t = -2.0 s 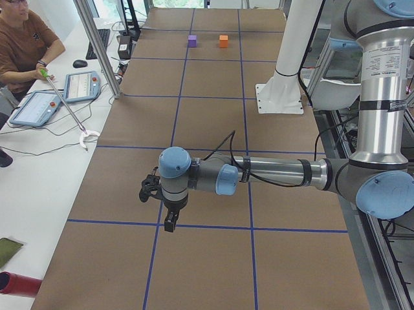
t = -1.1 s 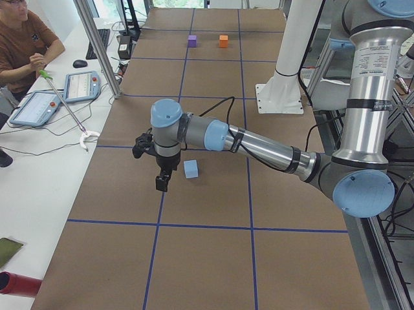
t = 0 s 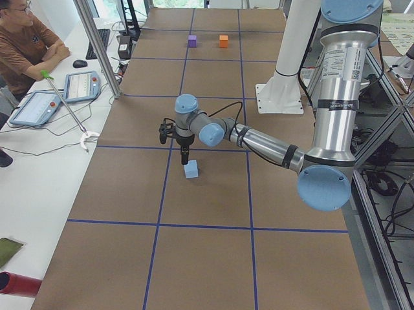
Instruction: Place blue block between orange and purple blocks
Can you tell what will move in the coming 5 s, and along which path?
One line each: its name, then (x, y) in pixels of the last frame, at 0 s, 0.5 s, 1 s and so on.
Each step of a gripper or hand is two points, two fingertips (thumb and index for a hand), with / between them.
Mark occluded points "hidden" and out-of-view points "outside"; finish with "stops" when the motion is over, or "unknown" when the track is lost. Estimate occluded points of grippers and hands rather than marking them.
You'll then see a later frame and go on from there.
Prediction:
light blue block: (191, 169) (191, 169) (191, 170) (191, 149) (192, 123) (193, 100) (196, 87) (196, 90) (197, 92) (198, 92) hidden
robot's left gripper: (184, 164)/(184, 148) (188, 171)/(189, 156) (190, 178)/(191, 164) (192, 173)/(193, 164) (190, 141)/(190, 132) (196, 102)/(195, 95) (196, 91)/(195, 85) (197, 92)/(196, 86) (196, 93)/(197, 88) (195, 91)/(197, 82) (190, 91)/(191, 80)
robot's right gripper: (208, 4)/(208, 0) (208, 4)/(208, 0) (208, 4)/(208, 0) (208, 4)/(208, 0) (207, 3)/outside (204, 1)/outside outside outside outside (186, 0)/outside (187, 7)/(192, 4)

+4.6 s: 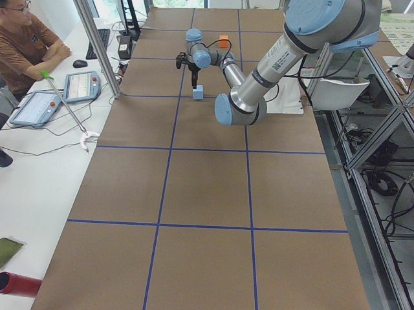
light blue block: (198, 92) hidden hidden hidden (198, 92) (198, 92) (198, 92) (198, 91) (200, 69) (203, 46) (205, 33)
robot's left gripper: (195, 89)/(196, 79) (188, 96)/(190, 85) (184, 118)/(186, 105) (182, 134)/(185, 119) (177, 143)/(182, 129) (177, 145)/(182, 130) (176, 146)/(181, 131) (176, 146)/(181, 132) (176, 146)/(181, 132) (173, 156)/(180, 141) (160, 188)/(170, 171)
robot's right gripper: (186, 1)/outside (188, 12)/(193, 9) (191, 47)/(194, 40) (192, 76)/(193, 67) (194, 87)/(194, 78) (197, 91)/(196, 81) (199, 96)/(198, 87) (199, 96)/(199, 90) (199, 79)/(200, 74) (206, 45)/(207, 39) (208, 34)/(207, 29)

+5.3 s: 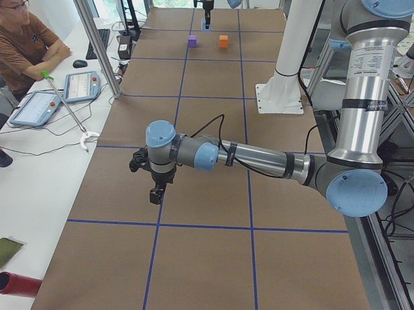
light blue block: (206, 25) (206, 29) (206, 33) (206, 37) (207, 39) stops
hand on the right: outside outside outside (29, 19)/(28, 14) (27, 18)/(26, 12) (26, 17)/(24, 10) stops
robot's left gripper: (159, 202)/(170, 184) (164, 214)/(173, 195) (165, 216)/(174, 197) (165, 217)/(175, 197) (165, 217)/(175, 197) (165, 217)/(175, 197) (166, 218)/(175, 198) (166, 218)/(175, 198) (166, 218)/(175, 199) (168, 221)/(177, 201) (176, 230)/(184, 209)
robot's right gripper: (207, 29)/(207, 24) (205, 30)/(205, 26) (206, 35)/(206, 31) (209, 40)/(208, 35) (209, 42)/(209, 37) (210, 43)/(210, 39) (210, 44)/(210, 39) (209, 42)/(209, 35) (201, 21)/(201, 15) (205, 3)/outside (211, 2)/outside

